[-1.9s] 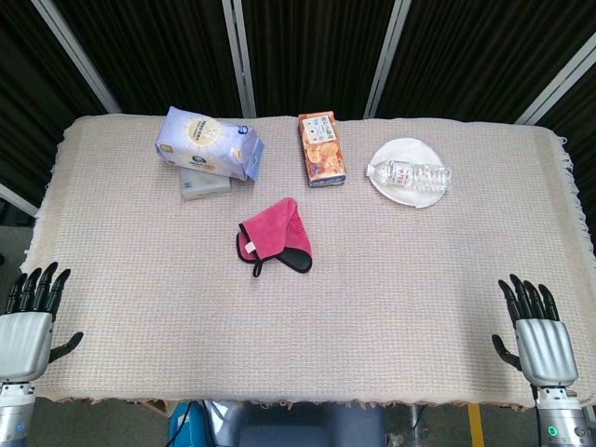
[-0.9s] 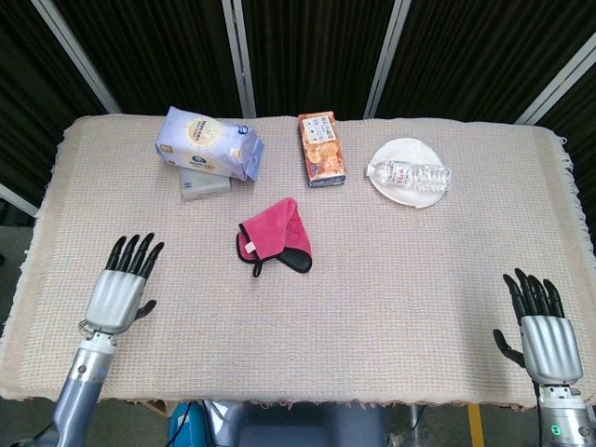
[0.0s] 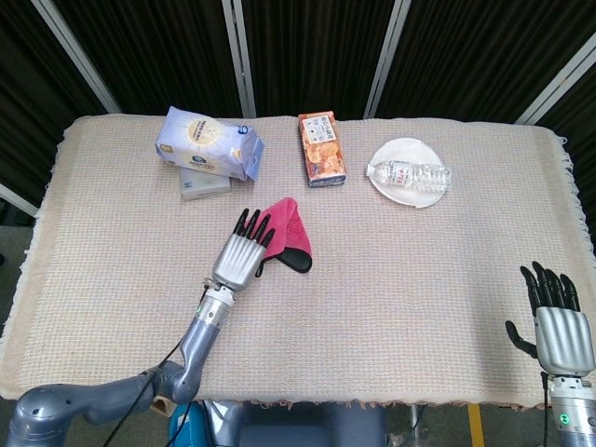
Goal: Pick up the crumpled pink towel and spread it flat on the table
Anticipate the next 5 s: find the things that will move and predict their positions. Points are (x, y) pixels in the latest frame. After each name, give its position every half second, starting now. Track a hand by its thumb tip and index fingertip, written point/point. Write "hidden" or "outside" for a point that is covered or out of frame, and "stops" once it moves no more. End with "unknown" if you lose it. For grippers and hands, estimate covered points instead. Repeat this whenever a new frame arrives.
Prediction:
pink towel with black trim: (276, 237) (276, 237) (276, 237) (276, 237) (277, 237) (282, 238) (320, 242) (366, 242) (353, 237) (340, 238) (331, 235)
left robot hand: (262, 264)/(275, 229) (271, 264)/(284, 227) (273, 261)/(284, 234) (273, 256)/(282, 237) (276, 250)/(283, 234) (301, 237)/(308, 220) (356, 215)/(363, 196) (388, 192)/(395, 173) (379, 187)/(385, 169) (360, 188)/(367, 171) (331, 183)/(339, 165)
right robot hand: (508, 322)/(521, 267) (509, 322)/(523, 267) (507, 323)/(520, 268) (505, 324)/(517, 270) (502, 324)/(514, 270) (495, 322)/(506, 267) (486, 314)/(496, 260) (480, 310)/(491, 255) (466, 306)/(476, 250) (456, 303)/(466, 247) (451, 304)/(460, 250)

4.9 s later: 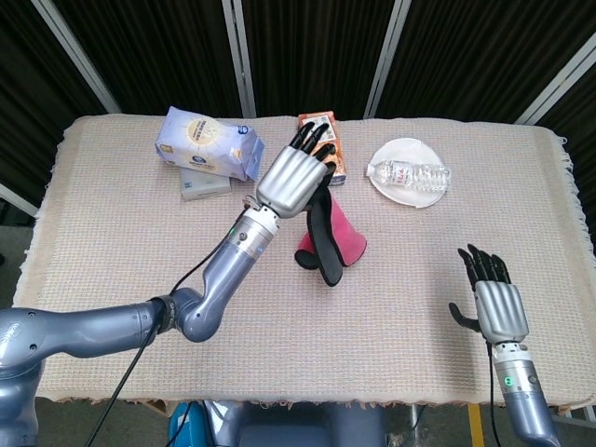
pink towel with black trim: (331, 235) (333, 235) (358, 221) (369, 210) (351, 213) (377, 227) (394, 238) (392, 239) (391, 239) (391, 238) (381, 233)
left robot hand: (327, 183)/(334, 165) (347, 184)/(356, 167) (378, 178)/(388, 159) (392, 173)/(403, 154) (378, 177)/(389, 159) (414, 196)/(426, 179) (435, 209)/(448, 192) (430, 209)/(443, 191) (429, 210)/(441, 193) (420, 205)/(432, 188) (406, 195)/(417, 177)
right robot hand: (451, 304)/(459, 250) (453, 304)/(462, 250) (458, 301)/(467, 247) (459, 300)/(470, 246) (436, 301)/(444, 247) (415, 293)/(426, 240) (396, 282)/(417, 232) (383, 278)/(409, 232) (377, 275)/(405, 230) (387, 268)/(415, 220) (395, 272)/(420, 219)

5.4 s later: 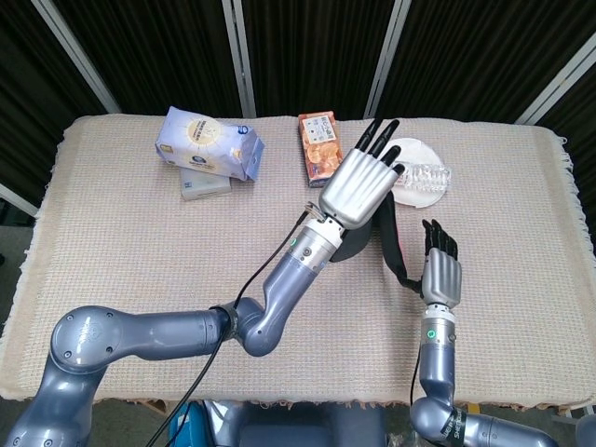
pink towel with black trim: (372, 229) (372, 230) (377, 231) (369, 230) (350, 223) (329, 212) (313, 204) (309, 202) (315, 197) (322, 190) (329, 190)
left robot hand: (393, 185)/(403, 168) (394, 186)/(404, 169) (399, 188)/(410, 170) (387, 185)/(398, 168) (345, 187)/(352, 173) (293, 185)/(299, 174) (260, 185)/(266, 174) (250, 184)/(256, 175) (253, 174)/(257, 164) (258, 169)/(262, 158) (266, 181)/(270, 170)
right robot hand: (399, 277)/(424, 221) (399, 278)/(405, 259) (399, 277)/(406, 265) (395, 276)/(399, 264) (392, 259)/(397, 247) (383, 243)/(387, 229) (374, 225)/(377, 212) (368, 206)/(371, 193) (372, 191)/(375, 178) (377, 179)/(380, 166) (383, 178)/(386, 165)

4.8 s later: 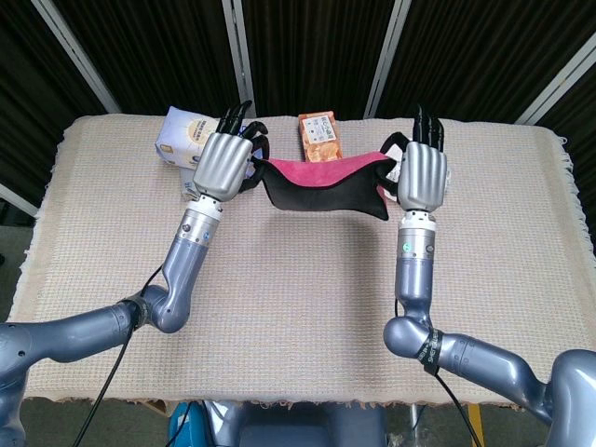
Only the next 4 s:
pink towel with black trim: (326, 183) (332, 204) (327, 236) (325, 250) (324, 254) (323, 260) (321, 264) (321, 271) (321, 273)
left robot hand: (262, 169)/(265, 157) (268, 204)/(272, 195) (258, 257)/(262, 249) (253, 285)/(255, 277) (254, 293)/(257, 284) (252, 301)/(256, 293) (248, 318)/(257, 289) (238, 324)/(250, 281) (210, 327)/(219, 280)
right robot hand: (378, 170)/(382, 156) (388, 198)/(391, 186) (388, 252)/(391, 239) (388, 280)/(390, 268) (386, 293)/(388, 281) (377, 307)/(378, 295) (377, 314)/(379, 276) (380, 324)/(382, 275) (394, 335)/(398, 286)

